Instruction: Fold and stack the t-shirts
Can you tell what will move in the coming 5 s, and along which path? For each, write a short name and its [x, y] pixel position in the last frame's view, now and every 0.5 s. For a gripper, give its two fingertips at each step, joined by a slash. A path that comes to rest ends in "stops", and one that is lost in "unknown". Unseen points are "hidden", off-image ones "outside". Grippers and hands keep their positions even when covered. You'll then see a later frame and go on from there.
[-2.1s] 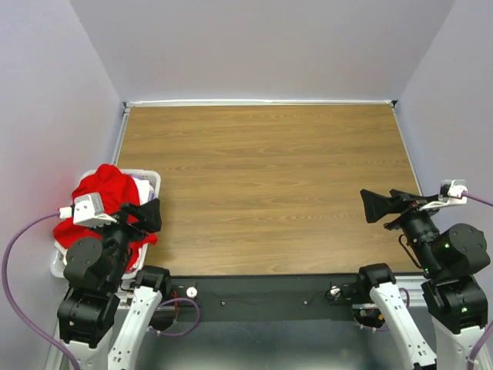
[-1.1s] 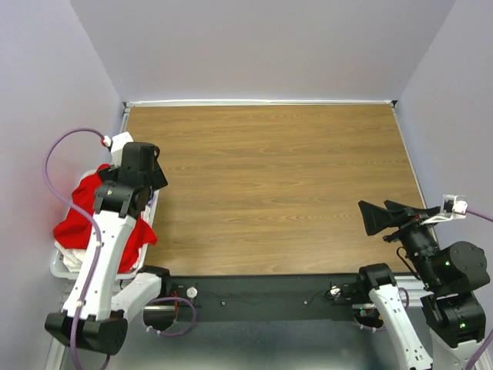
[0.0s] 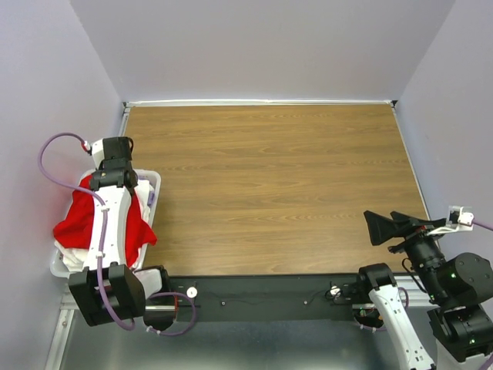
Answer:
red t-shirt: [106, 218] [126, 186] [201, 147] [289, 131] [307, 173] [307, 173] [307, 173] [303, 170] [286, 172] [274, 179] [270, 180]
robot's left gripper: [116, 192]/[116, 192] [121, 131]/[121, 131] [216, 83]/[216, 83] [244, 105]/[268, 115] [229, 165]/[252, 170] [223, 175]/[245, 178] [216, 177]/[239, 179] [212, 177]/[236, 179] [196, 163]/[221, 161] [196, 173]/[220, 171] [209, 198]/[230, 197]
robot's right gripper: [369, 210]/[391, 211] [371, 211]/[394, 211] [354, 188]/[378, 191] [343, 167]/[367, 172] [312, 181]/[333, 186] [282, 215]/[298, 211] [284, 223]/[296, 218] [274, 208]/[274, 208] [253, 136]/[253, 136] [256, 185]/[262, 184] [293, 198]/[293, 198]

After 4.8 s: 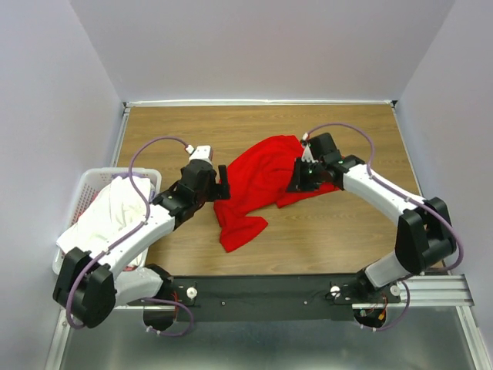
red t-shirt: [270, 180] [270, 180] [270, 180] [271, 181] [281, 181] [287, 180] [288, 180] [284, 179] [275, 175] stops
robot's left gripper: [206, 187]/[228, 186] [207, 205]/[228, 204] [208, 205]/[228, 203] [209, 204]/[229, 203] [210, 203]/[228, 201] [220, 206]/[236, 206] [240, 201]/[240, 201] [234, 199]/[234, 199] [207, 171]/[207, 171] [208, 169]/[208, 169] [207, 160]/[207, 160]
robot's right gripper: [288, 190]/[289, 190] [304, 195]/[304, 195] [323, 191]/[323, 191] [301, 193]/[301, 193] [337, 185]/[337, 185] [337, 186]/[337, 186] [336, 188]/[336, 188] [317, 186]/[318, 186] [318, 193]/[318, 193] [338, 187]/[338, 187] [343, 189]/[343, 189]

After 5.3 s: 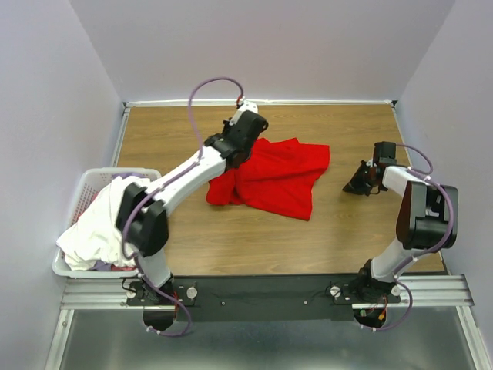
red t-shirt: [272, 175] [273, 174] [273, 173] [280, 171] [283, 170] [283, 170] [283, 171] [280, 172] [273, 174] [267, 177] [267, 177]
robot's left gripper: [224, 142]/[224, 142] [210, 130]/[231, 134] [189, 175]/[209, 173] [203, 168]/[222, 166] [222, 179]/[237, 176] [233, 177]/[242, 176] [235, 174]/[238, 174] [232, 187]/[232, 187] [199, 199]/[199, 199] [176, 208]/[192, 200] [199, 198]/[204, 196]
robot's right gripper: [345, 189]/[345, 189] [299, 191]/[302, 191] [299, 197]/[301, 198] [318, 188]/[319, 189] [317, 187]/[318, 187] [316, 186]/[317, 186] [316, 185]/[317, 186] [316, 185]/[316, 186] [317, 185]/[317, 185] [309, 189]/[311, 189] [290, 189]/[292, 189]

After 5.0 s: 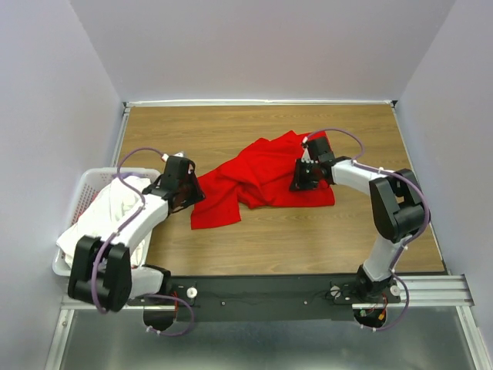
red t-shirt: [267, 177] [267, 175] [274, 163] [276, 162] [276, 162] [276, 162] [276, 161] [276, 161] [279, 168] [281, 175] [284, 179]
robot's left gripper: [199, 198]/[204, 196] [207, 188]/[207, 188] [194, 170]/[210, 165] [189, 203]/[205, 200] [194, 204]/[202, 203] [199, 202]/[199, 202] [194, 188]/[194, 188] [183, 167]/[183, 167] [164, 124]/[164, 124] [160, 127]/[160, 127] [167, 173]/[167, 173]
robot's right gripper: [290, 189]/[292, 189] [292, 184]/[293, 184] [308, 173]/[312, 174] [317, 178]/[337, 183] [319, 181]/[340, 186] [327, 178]/[347, 185] [341, 178]/[354, 187] [342, 167]/[342, 167] [384, 91]/[384, 91] [370, 123]/[370, 123] [355, 187]/[363, 192]

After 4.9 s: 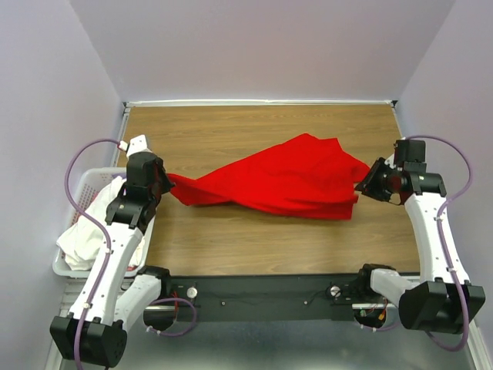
red t-shirt: [283, 180] [287, 175] [290, 170] [293, 164] [293, 166] [293, 166] [293, 166] [286, 157] [279, 150] [280, 153] [280, 157]
robot's left gripper: [166, 175]/[166, 175] [174, 177]/[174, 177] [178, 176]/[178, 176] [186, 164]/[186, 164] [190, 171]/[190, 171] [191, 170]/[191, 170] [191, 170]/[191, 170] [191, 170]/[191, 170] [181, 82]/[181, 82] [98, 21]/[98, 21] [77, 12]/[77, 12]
robot's right gripper: [357, 188]/[362, 191] [339, 193]/[344, 196] [334, 163]/[338, 167] [338, 145]/[349, 153] [345, 197]/[359, 205] [341, 212]/[354, 220] [342, 213]/[352, 219] [345, 212]/[345, 212] [371, 108]/[371, 108] [422, 76]/[422, 76] [448, 63]/[448, 63]

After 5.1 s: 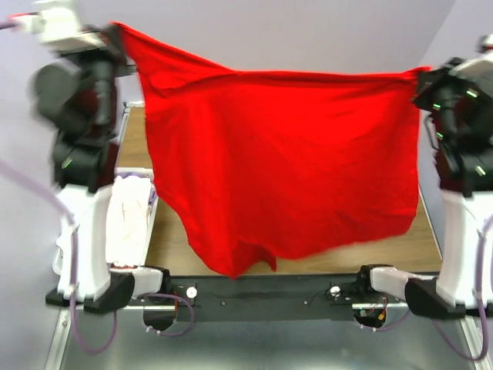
red t-shirt: [280, 158] [282, 187] [283, 180] [284, 179] [285, 179] [287, 182] stops
robot's left gripper: [115, 24]/[115, 24] [203, 107]/[203, 107] [212, 106]/[212, 106] [217, 118]/[217, 118] [215, 123]/[215, 123] [217, 152]/[217, 152] [220, 166]/[220, 166] [224, 168]/[224, 168] [226, 169]/[226, 169] [229, 150]/[229, 150] [224, 144]/[224, 144]
robot's right gripper: [420, 72]/[420, 72] [353, 136]/[353, 136] [353, 134]/[353, 134] [355, 126]/[355, 126] [358, 125]/[358, 125] [358, 135]/[358, 135] [359, 141]/[359, 141] [361, 144]/[362, 144] [357, 145]/[370, 150] [305, 139]/[318, 140] [247, 163]/[255, 159]

